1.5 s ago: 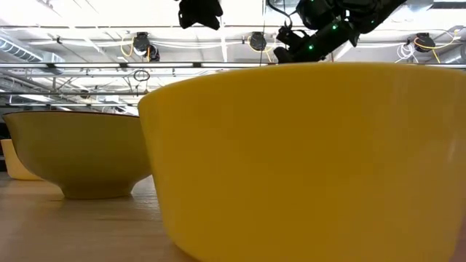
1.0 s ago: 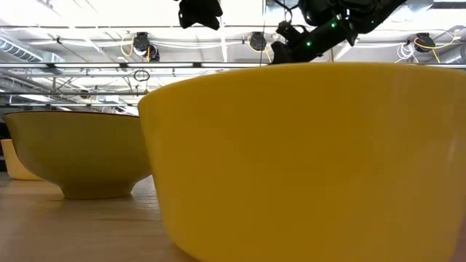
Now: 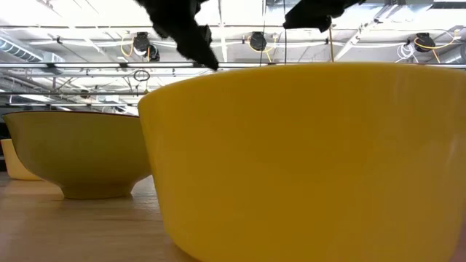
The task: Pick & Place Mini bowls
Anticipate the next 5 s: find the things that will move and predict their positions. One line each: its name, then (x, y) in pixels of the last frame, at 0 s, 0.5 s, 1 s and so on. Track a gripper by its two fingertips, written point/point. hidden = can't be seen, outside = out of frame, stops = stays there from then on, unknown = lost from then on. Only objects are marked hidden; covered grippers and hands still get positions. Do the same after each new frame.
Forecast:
olive-yellow footed bowl: hidden hidden hidden hidden hidden (235, 34) (230, 55) (229, 72) (226, 78) stops
robot's left gripper: (219, 69)/(212, 58) (219, 107)/(211, 105) (207, 137)/(199, 138) (205, 153)/(199, 156) (218, 135)/(218, 135) (241, 31)/(241, 31) (234, 54)/(234, 54) (234, 69)/(234, 69) stops
robot's right gripper: (288, 19)/(287, 25) (289, 16)/(288, 23) (289, 16)/(288, 23) (289, 17)/(288, 23) (289, 17)/(288, 24) (297, 41)/(299, 42) (299, 43)/(301, 43) (298, 46)/(301, 46) (298, 55)/(301, 54) stops

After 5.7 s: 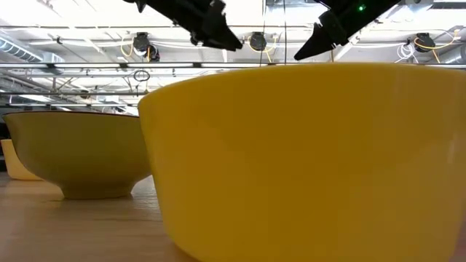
yellow straight-sided mini bowl: (37, 159) (37, 159) (37, 159) (37, 159) (64, 151) (121, 118) (155, 100) (189, 83) hidden hidden hidden
robot's left gripper: (237, 47)/(242, 45) (152, 92)/(153, 84) (59, 136)/(61, 133) (66, 163)/(65, 161) (86, 160)/(86, 160) (134, 112)/(134, 112) (202, 30)/(202, 30) (208, 53)/(209, 53) (213, 80)/(213, 80) (211, 87)/(211, 88) (207, 89)/(208, 89)

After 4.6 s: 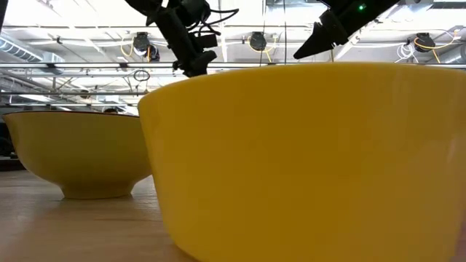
robot's left gripper: (210, 89)/(210, 89) (207, 89)/(208, 89) (207, 84)/(213, 85) (212, 55)/(217, 49) (109, 75)/(111, 61) outside outside outside outside outside outside

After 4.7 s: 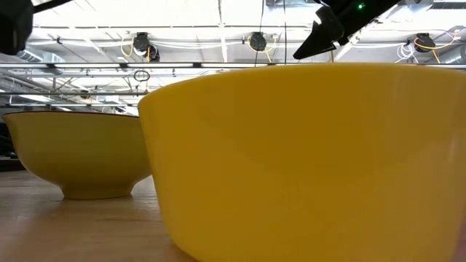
yellow straight-sided mini bowl: hidden hidden hidden (0, 25) (138, 17) (191, 33) (205, 58) hidden hidden hidden hidden
robot's left gripper: outside outside outside outside (136, 48)/(136, 47) (179, 40)/(180, 39) (193, 63)/(194, 62) (182, 81)/(183, 81) (184, 90)/(185, 90) (186, 82)/(194, 79) (176, 67)/(186, 64)

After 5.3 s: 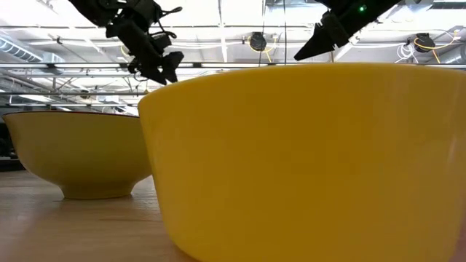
olive-yellow footed bowl: (92, 152) (92, 152) (92, 152) (92, 152) (92, 152) (97, 147) (103, 140) (109, 134) (202, 28) (221, 43) (223, 54)
robot's left gripper: (167, 83)/(177, 83) (178, 86)/(187, 84) (189, 75)/(197, 71) (198, 80)/(201, 67) (164, 25)/outside (82, 66)/(25, 21) (52, 174)/outside (85, 146)/(82, 146) (209, 19)/(209, 18) (231, 37)/(231, 37) (233, 53)/(233, 52)
robot's right gripper: (298, 55)/(300, 53) (298, 55)/(300, 53) (298, 55)/(300, 54) (303, 68)/(304, 66) (294, 43)/(290, 47) (301, 19)/(295, 27) outside outside outside outside (298, 19)/(292, 23)

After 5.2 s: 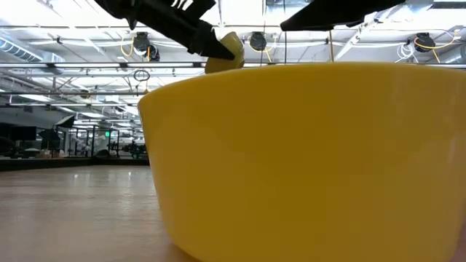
olive-yellow footed bowl: (224, 57) (225, 67) (226, 76) (226, 81) hidden hidden hidden hidden hidden hidden hidden
red mini bowl: hidden hidden hidden hidden hidden hidden hidden hidden hidden (310, 33) (287, 52)
robot's left gripper: (233, 56)/(233, 56) (234, 65)/(234, 66) (238, 74)/(239, 74) (236, 68)/(240, 70) (237, 27)/(243, 22) (236, 18)/(239, 3) (234, 1)/outside outside stops
robot's right gripper: (293, 25)/(289, 28) (292, 26)/(288, 30) (294, 31)/(289, 34) (296, 35)/(291, 37) (300, 35)/(295, 39) (382, 46)/(369, 62) (449, 118)/(409, 124) (432, 170)/(402, 167) (370, 103)/(370, 103) (302, 9)/(302, 9) (279, 48)/(279, 48)

